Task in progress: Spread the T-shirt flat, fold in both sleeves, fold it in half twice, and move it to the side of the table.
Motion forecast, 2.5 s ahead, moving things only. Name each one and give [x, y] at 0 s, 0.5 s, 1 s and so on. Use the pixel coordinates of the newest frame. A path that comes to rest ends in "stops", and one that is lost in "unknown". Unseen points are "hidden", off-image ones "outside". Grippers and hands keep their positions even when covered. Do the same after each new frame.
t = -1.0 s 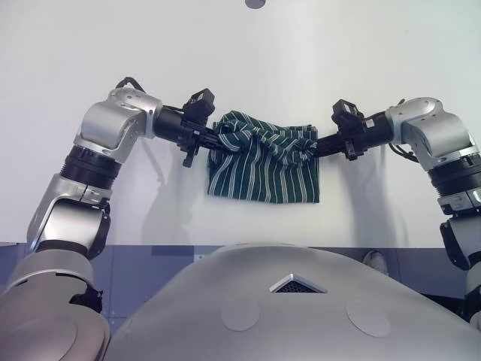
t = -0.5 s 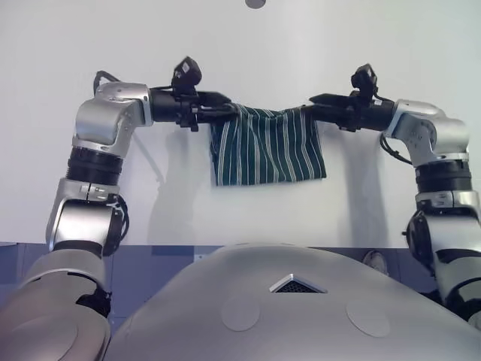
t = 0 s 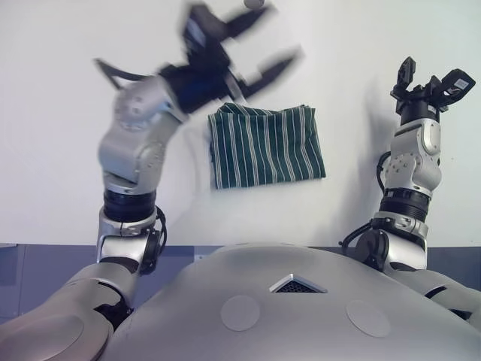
green striped T-shirt: [266, 147] [219, 121] [172, 95] [125, 69] stops

